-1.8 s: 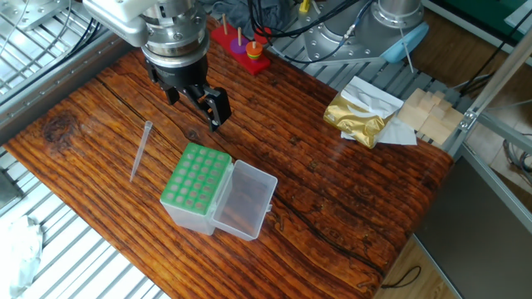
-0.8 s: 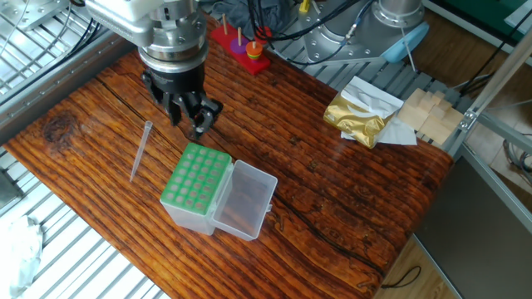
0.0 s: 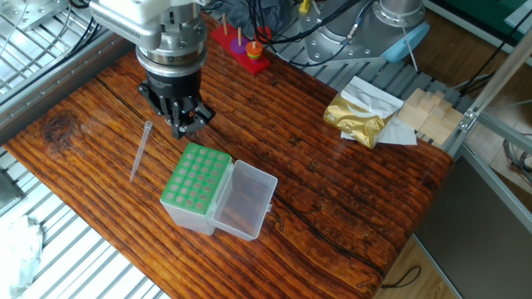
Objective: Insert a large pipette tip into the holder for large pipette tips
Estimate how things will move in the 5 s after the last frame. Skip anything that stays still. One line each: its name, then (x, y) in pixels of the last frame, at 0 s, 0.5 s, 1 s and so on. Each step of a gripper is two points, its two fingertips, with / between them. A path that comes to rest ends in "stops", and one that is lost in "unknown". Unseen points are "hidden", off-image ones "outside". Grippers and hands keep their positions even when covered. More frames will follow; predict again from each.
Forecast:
gripper: (180, 134)/(179, 134) (175, 129)/(175, 128) (165, 119)/(165, 119) (160, 110)/(160, 110) (164, 111)/(164, 111) (168, 117)/(168, 117) (172, 117)/(172, 117) (182, 131)/(182, 131) (183, 138)/(182, 137) (161, 140)/(161, 140) (151, 137)/(151, 136)

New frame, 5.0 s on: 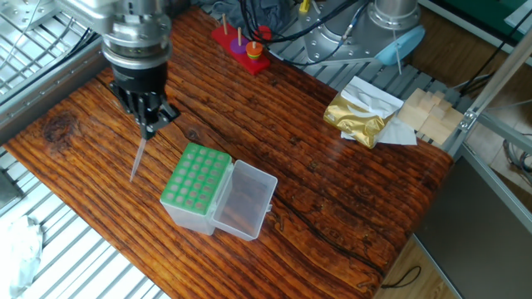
gripper: (151, 136)/(151, 136) (140, 134)/(140, 134) (139, 135)/(139, 135) (152, 139)/(151, 139) (147, 134)/(147, 134) (144, 138)/(144, 138) (138, 135)/(137, 135) (122, 119)/(121, 119) (119, 105)/(118, 105) (123, 95)/(122, 95) (122, 97)/(122, 97)

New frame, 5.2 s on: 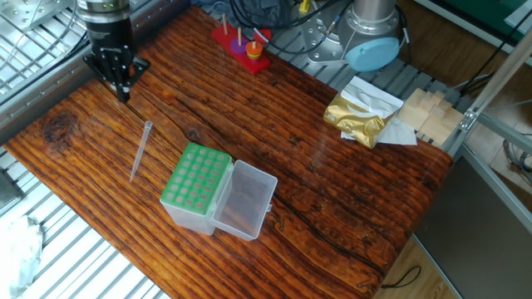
gripper: (125, 101)/(125, 101) (128, 103)/(127, 103) (130, 104)/(130, 104) (131, 108)/(130, 108) (132, 118)/(132, 118) (133, 121)/(133, 121) (135, 117)/(135, 116) (137, 114)/(137, 114) (139, 117)/(139, 117) (142, 119)/(142, 119) (142, 123)/(142, 123)

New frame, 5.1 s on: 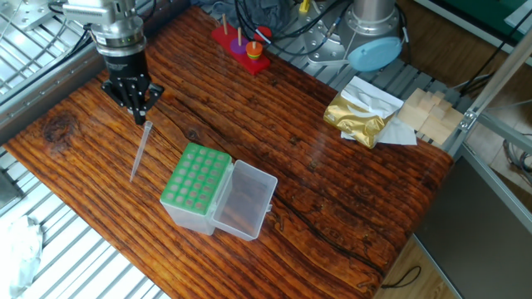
gripper: (142, 124)/(142, 124) (142, 129)/(141, 128) (139, 129)/(139, 129) (131, 136)/(130, 135) (130, 135)/(129, 135) (134, 126)/(133, 126) (138, 120)/(137, 120) (140, 115)/(140, 115) (138, 117)/(138, 117) (132, 119)/(132, 119) (127, 124)/(127, 124)

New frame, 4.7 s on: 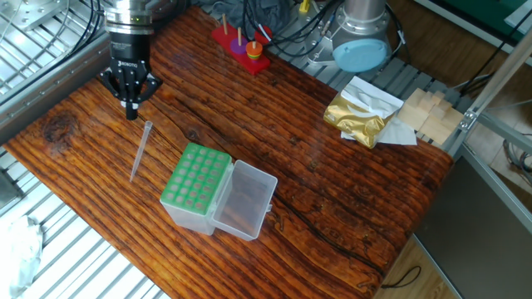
gripper: (130, 121)/(130, 120) (129, 126)/(129, 126) (136, 131)/(136, 130) (138, 130)/(138, 130) (138, 130)/(135, 129) (144, 131)/(132, 129) (144, 131)/(132, 129) (143, 129)/(132, 128) (145, 129)/(133, 128) (148, 129)/(136, 128) (151, 127)/(139, 125)

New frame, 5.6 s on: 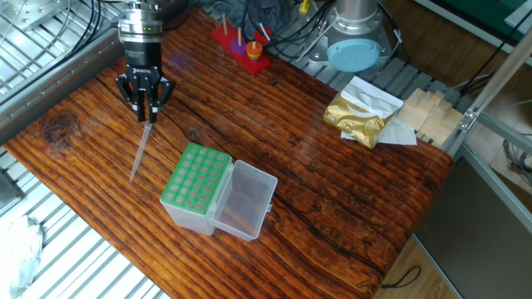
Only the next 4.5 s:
large clear pipette tip: (141, 150) (141, 150) (141, 150) (141, 150) (137, 150) (134, 149) (132, 149) (130, 150) (129, 150) (123, 146)
gripper: (152, 124)/(141, 123) (152, 125)/(140, 124) (152, 126)/(140, 125) (151, 128)/(139, 127) (149, 128)/(140, 127) (145, 128)/(141, 127) (143, 128)/(141, 127) (141, 127)/(140, 127) (140, 129)/(139, 128) (136, 125)/(135, 125)

